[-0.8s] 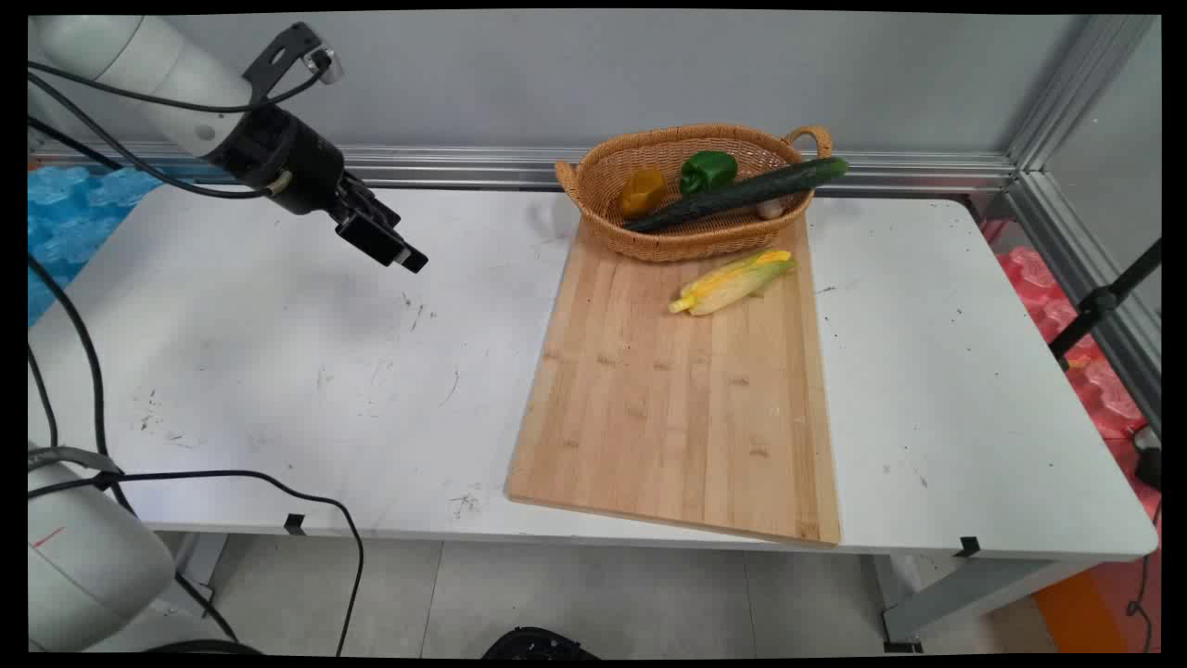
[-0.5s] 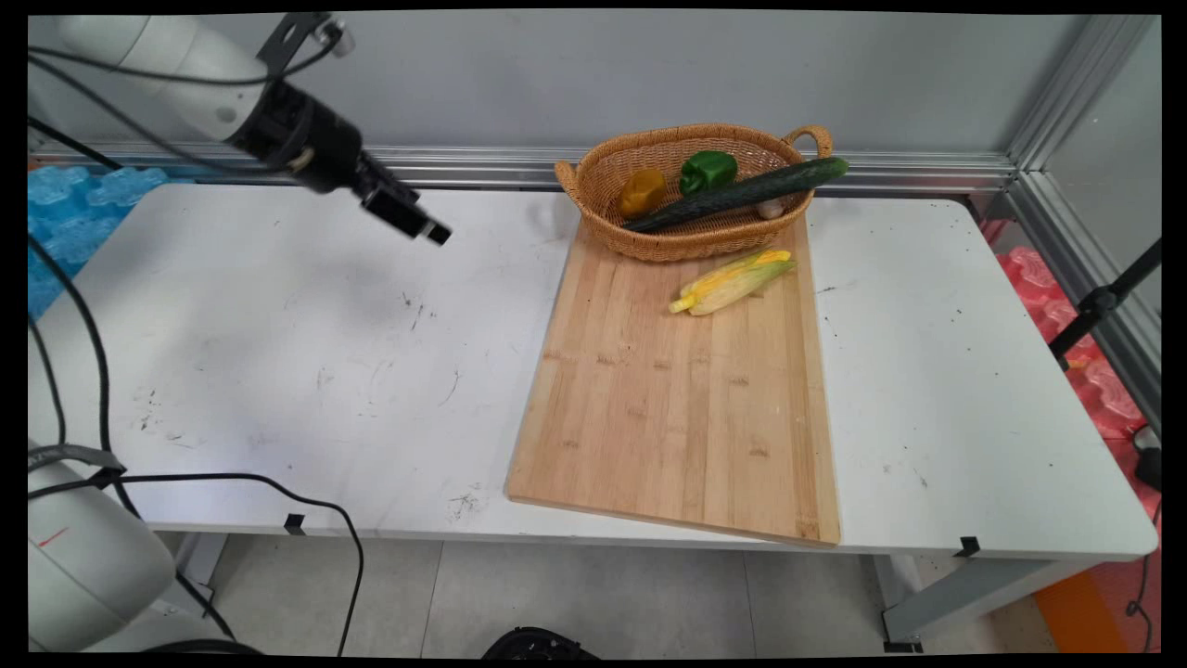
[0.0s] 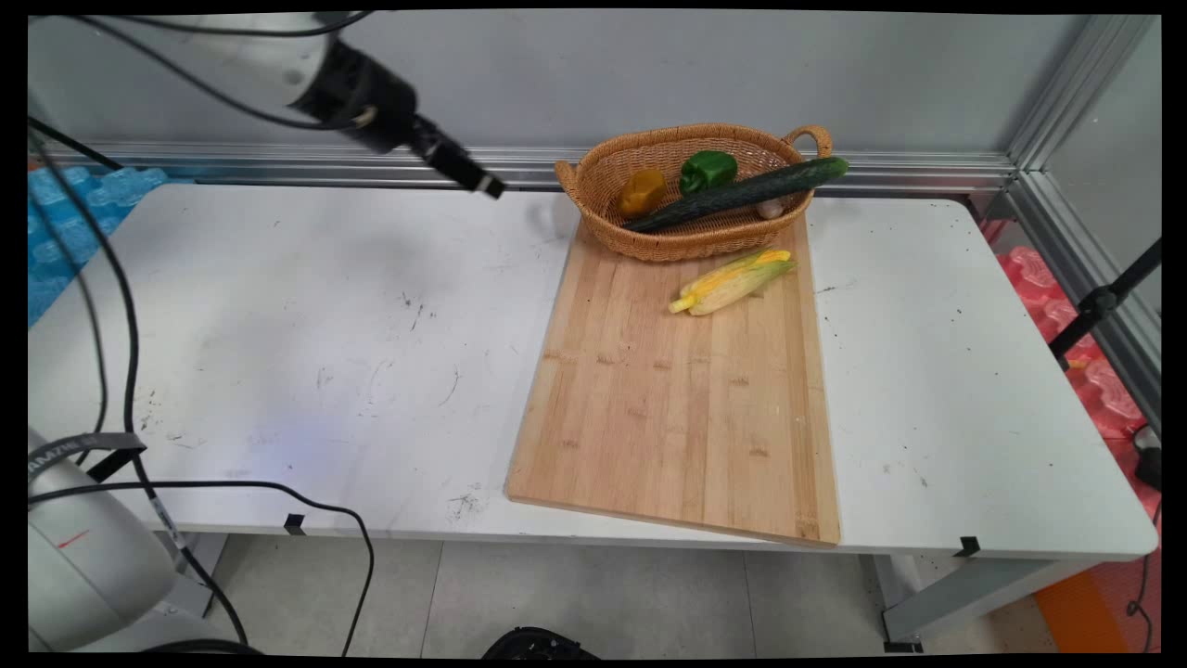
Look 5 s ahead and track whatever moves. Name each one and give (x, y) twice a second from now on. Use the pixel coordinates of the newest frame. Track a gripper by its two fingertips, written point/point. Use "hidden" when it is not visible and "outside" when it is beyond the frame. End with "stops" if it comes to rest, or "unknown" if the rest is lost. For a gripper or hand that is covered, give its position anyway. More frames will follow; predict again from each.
yellow-brown potato: (644, 191) (644, 191) (644, 191) (644, 191) (644, 191) (644, 191) (644, 190) (648, 166) (657, 155) (660, 174) (639, 225)
black robot gripper: (497, 191)/(469, 160) (560, 156)/(542, 140) (618, 145)/(608, 135) (650, 163)/(636, 155) (659, 180)/(641, 170) (659, 188)/(641, 179) (660, 188)/(643, 179) (666, 163)/(649, 154) (676, 156)/(659, 143) (674, 182)/(660, 161) (645, 235)/(635, 211)

